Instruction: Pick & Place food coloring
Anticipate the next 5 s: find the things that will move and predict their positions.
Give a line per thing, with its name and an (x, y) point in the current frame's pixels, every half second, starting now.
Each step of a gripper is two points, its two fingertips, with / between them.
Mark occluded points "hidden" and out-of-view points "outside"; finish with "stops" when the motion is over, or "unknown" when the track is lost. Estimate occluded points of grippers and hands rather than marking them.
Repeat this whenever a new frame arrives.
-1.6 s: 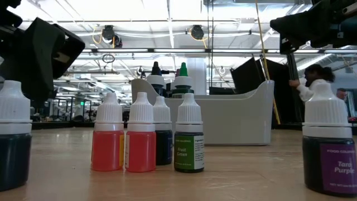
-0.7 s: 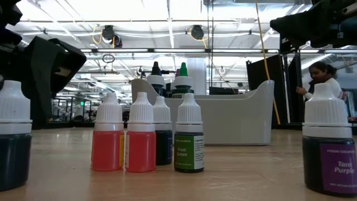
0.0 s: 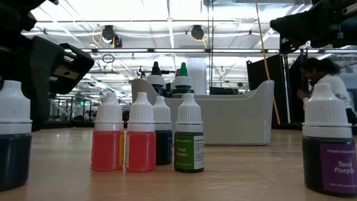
robot's left gripper: (38, 130)/outside (32, 116)/outside outside (241, 33)/(242, 31) (245, 82)/(247, 81) (245, 86)/(246, 86) (243, 97)/(245, 97) (242, 107)/(243, 108) (243, 105)/(244, 106) (242, 106)/(244, 106) (242, 99)/(243, 100)

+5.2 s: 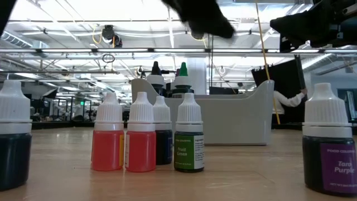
taro purple food coloring bottle: (329, 142) (329, 142) (329, 142) (329, 142) (329, 142) (329, 142) (329, 142) (329, 142) (322, 126) (296, 61) (247, 46)
robot's left gripper: (233, 37)/(233, 34) outside (102, 26)/(102, 26) (95, 44)/(95, 44) (95, 52)/(92, 50) (95, 51)/(92, 49) (95, 54)/(92, 53) stops
robot's right gripper: (273, 24)/(273, 24) (273, 24)/(273, 24) (273, 24)/(273, 24) (272, 29)/(272, 29) outside outside outside/(259, 73) outside/(289, 145) (353, 161)/(299, 150) (299, 53)/(279, 57) (221, 29)/(219, 30)

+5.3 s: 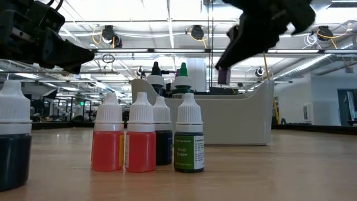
taro purple food coloring bottle: (224, 71) (234, 81) hidden hidden hidden hidden hidden hidden hidden hidden hidden
white plastic caddy: (202, 116) (202, 116) (205, 116) (205, 116) (207, 116) (208, 116) (208, 116) (213, 116) stops
robot's right gripper: (220, 73)/(218, 73) (229, 83)/(226, 84) (226, 110)/(223, 110) (224, 112)/(221, 111) (217, 108)/(215, 108) (217, 121)/(215, 121) (217, 121)/(214, 120) (224, 125)/(217, 123) (230, 43)/(226, 46) (260, 23)/(260, 23) (274, 41)/(274, 41)

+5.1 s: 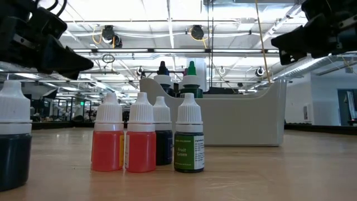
dark teal food coloring bottle: (11, 137) (11, 137) (11, 137) (11, 137) (11, 137) (11, 137) (11, 137) (11, 137) (11, 137) (7, 137) (1, 137)
robot's left gripper: (94, 65)/(91, 63) (65, 18)/(64, 18) outside (81, 68)/outside (60, 114)/outside (56, 112)/outside (58, 111)/outside (53, 110)/outside (56, 126)/outside (49, 134)/outside (25, 135)/outside
robot's right gripper: (274, 42)/(274, 42) (275, 48)/(275, 48) (276, 48)/(276, 48) stops

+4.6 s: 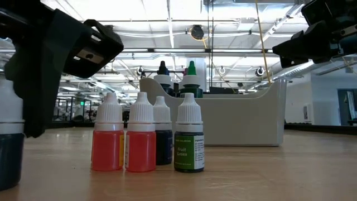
dark teal food coloring bottle: (6, 137) (1, 137) hidden (138, 7) (216, 36) (242, 64) hidden hidden hidden hidden hidden
robot's left gripper: (42, 136)/outside (33, 111)/outside outside (150, 9)/(146, 5) (228, 31)/(227, 29) (253, 86)/(253, 86) (251, 105)/(251, 106) (246, 113)/(247, 114) (246, 99)/(248, 101) (163, 22)/(157, 18) (94, 35)/(94, 34)
robot's right gripper: (276, 51)/(276, 51) (276, 51)/(276, 51) (276, 52)/(276, 52) (276, 53)/(276, 53) (277, 54)/(277, 54) stops

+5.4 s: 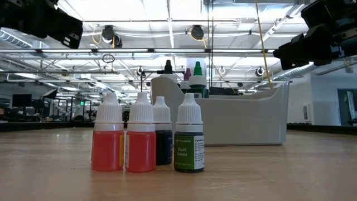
fruit green food coloring bottle: (189, 135) (189, 135) (189, 135) (189, 135) (189, 135) (189, 135) (189, 135) (189, 135) (189, 135) (184, 130) (170, 36)
robot's left gripper: (81, 25)/(81, 25) (84, 39)/(84, 39) (86, 44)/(82, 42) (86, 44)/(82, 43) (86, 43)/(82, 42) (87, 44)/(84, 43) stops
robot's right gripper: (277, 54)/(277, 54) (283, 8)/(283, 8) outside (164, 14)/(160, 25) (183, 15)/(178, 35) (171, 101)/(165, 100) (185, 129)/(177, 124) (187, 133)/(179, 129) (184, 151)/(177, 145) (173, 147)/(169, 144) (145, 44)/(144, 50)

